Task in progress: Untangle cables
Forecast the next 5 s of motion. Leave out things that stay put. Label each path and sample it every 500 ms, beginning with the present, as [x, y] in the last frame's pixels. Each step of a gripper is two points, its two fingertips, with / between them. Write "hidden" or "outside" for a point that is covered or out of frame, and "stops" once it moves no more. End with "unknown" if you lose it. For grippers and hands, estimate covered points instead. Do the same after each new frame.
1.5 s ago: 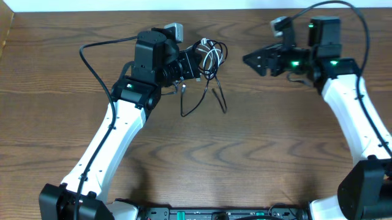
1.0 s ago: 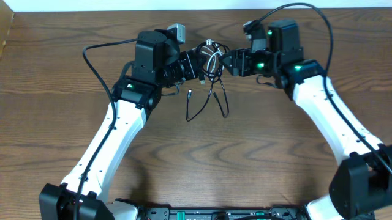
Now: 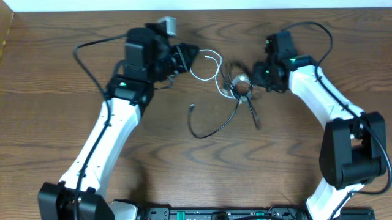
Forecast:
white cable: [222, 76] [224, 75] [225, 74] [226, 74] [226, 73] [250, 68] [248, 70] [244, 77] [242, 78] [253, 78] [257, 75]
black cable: [222, 106] [222, 106] [222, 106] [222, 106] [222, 106] [224, 87] [219, 81] [224, 80] [227, 79] [221, 71] [215, 78]
black cable: [243, 89] [248, 93] [253, 96] [255, 98] [252, 99] [237, 81] [236, 73] [235, 74] [238, 76] [252, 75] [256, 82]
robot's left gripper: [196, 48]/[197, 48] [198, 60]/[199, 60] [228, 86]/[239, 86] [235, 105]/[248, 106] [242, 103]/[243, 103] [250, 69]/[251, 69] [237, 61]/[238, 61] [239, 63]/[240, 63] [238, 61]/[239, 61] [206, 44]/[207, 44] [190, 59]/[191, 59]
robot's right gripper: [253, 79]/[264, 82] [257, 84]/[262, 85] [285, 64]/[298, 68] [286, 65]/[299, 70] [282, 66]/[297, 70] [267, 61]/[283, 65] [263, 54]/[276, 57] [254, 59]/[262, 63] [253, 72]/[255, 73] [290, 90]/[290, 90] [300, 90]/[300, 90]

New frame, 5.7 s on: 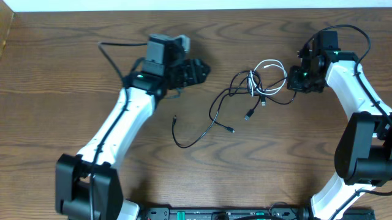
white cable: [265, 80] [266, 80] [264, 80] [255, 79] [243, 73] [235, 74] [233, 74] [240, 80] [244, 82] [241, 79] [233, 77]
black cable: [213, 112] [213, 112] [210, 112] [204, 110] [203, 103] [202, 101] [203, 101] [200, 92] [199, 81] [199, 74] [192, 67]
black cable: [251, 95] [250, 96] [245, 96] [233, 90] [226, 80] [223, 78] [224, 81] [222, 84] [219, 86] [214, 85] [205, 78]
robot's left gripper: [197, 72]/[212, 69] [230, 78]/[245, 78] [250, 88]/[251, 89] [238, 62]/[238, 62] [233, 52]/[234, 52] [232, 49]/[233, 49] [231, 50]/[232, 50] [204, 54]/[205, 54] [191, 66]/[192, 66] [187, 66]/[188, 66] [180, 60]/[181, 60]
robot's right gripper: [291, 86]/[291, 86] [281, 85]/[293, 87] [280, 85]/[292, 87] [262, 57]/[274, 56] [241, 58]/[250, 57] [231, 57]/[238, 57] [231, 63]/[231, 63] [247, 66]/[247, 66] [256, 50]/[256, 50] [294, 69]/[294, 69] [294, 69]/[300, 71]

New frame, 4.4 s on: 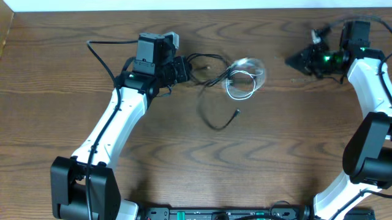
white cable: [243, 79] [234, 77] [228, 77] [229, 81] [234, 80] [272, 83] [269, 84] [255, 83] [247, 82] stops
black cable: [200, 75] [193, 68] [189, 63] [195, 63] [205, 45] [220, 40] [218, 60] [211, 86] [207, 101] stops
black cable: [216, 86] [206, 79] [201, 74] [209, 72] [219, 62] [265, 66] [266, 79] [254, 93] [247, 101] stops
robot's left gripper: [189, 66]/[190, 66] [177, 62]/[178, 62] [204, 46]/[204, 47] [207, 40]/[207, 40] [192, 21]/[193, 21] [167, 13]/[168, 13] [183, 35]/[183, 35] [197, 60]/[204, 59] [193, 69]/[207, 67] [194, 72]/[209, 70] [199, 76]/[214, 74]
robot's right gripper: [288, 63]/[288, 63] [303, 73]/[307, 75] [237, 61]/[250, 57] [222, 67]/[236, 62] [244, 78]/[257, 81] [292, 78]/[308, 84] [263, 77]/[267, 78] [250, 63]/[250, 63] [252, 61]/[261, 61] [250, 70]/[261, 68] [247, 69]/[253, 67]

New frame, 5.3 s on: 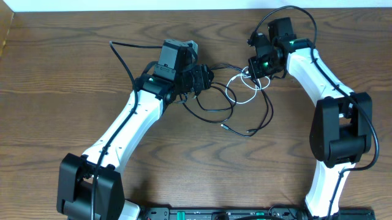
white cable: [247, 83] [242, 71] [253, 74] [263, 61] [263, 61] [262, 64] [262, 64] [263, 64] [256, 60] [254, 60] [252, 66]
black cable: [207, 101] [207, 99] [202, 107] stops
black cable: [247, 101] [246, 95] [257, 87] [256, 81] [256, 81] [256, 81] [256, 81] [256, 81] [253, 81] stops
robot's left gripper: [199, 77]/[213, 76] [199, 77]/[213, 76] [198, 73]/[218, 71] [209, 71]/[234, 70] [208, 81]/[232, 79] [202, 81]/[226, 78] [203, 81]/[226, 78] [202, 81]/[226, 78] [202, 81]/[226, 78] [202, 79]/[228, 76] [203, 78]/[228, 75]
robot's right gripper: [249, 71]/[249, 71] [246, 39]/[246, 39] [265, 12]/[265, 12] [268, 15]/[268, 15] [258, 37]/[268, 37] [251, 54]/[262, 56] [248, 58]/[258, 61] [252, 63]/[252, 63] [251, 32]/[251, 32] [264, 12]/[264, 12] [269, 15]/[276, 14]

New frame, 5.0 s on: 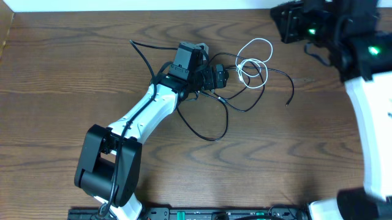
white cable: [252, 66] [252, 66] [252, 66] [250, 63] [251, 60] [253, 56] [252, 44] [251, 29] [248, 49] [245, 79] [243, 91]
black cable: [250, 82] [250, 82] [250, 82] [250, 82] [249, 81] [249, 79] [247, 73] [246, 62] [247, 70] [248, 83] [249, 88]
robot's left gripper: [203, 78]/[228, 75] [202, 79]/[228, 76] [202, 79]/[228, 77] [202, 80]/[227, 77] [202, 80]/[227, 77] [202, 80]/[227, 77] [202, 81]/[227, 78] [202, 81]/[227, 78] [202, 81]/[227, 78] [202, 82]/[227, 79] [196, 83]/[219, 80]
robot's right gripper: [269, 15]/[276, 14] [249, 49]/[259, 48] [243, 76]/[249, 73] [239, 77]/[245, 73] [241, 72]/[249, 67] [244, 70]/[244, 70] [245, 54]/[245, 54] [255, 18]/[255, 18] [251, 16]/[252, 15] [265, 6]/[266, 6] [255, 26]/[266, 24]

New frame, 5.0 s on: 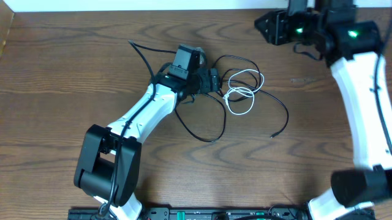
white cable: [243, 91] [243, 91] [241, 94] [240, 94] [238, 88] [238, 56] [247, 33] [250, 33] [256, 36] [265, 36] [263, 34]
robot's left gripper: [196, 83]/[219, 80] [183, 82]/[205, 76] [183, 82]/[205, 76] [183, 82]/[205, 76] [182, 85]/[205, 79] [182, 85]/[205, 79] [183, 84]/[206, 78] [206, 71]/[229, 71] [232, 50]/[252, 50] [255, 58]/[274, 57] [253, 63]/[272, 61]
robot's right gripper: [255, 26]/[266, 24] [239, 60]/[254, 60] [232, 97]/[242, 92] [231, 99]/[236, 94] [229, 96]/[229, 96] [237, 13]/[237, 13] outside outside outside outside outside

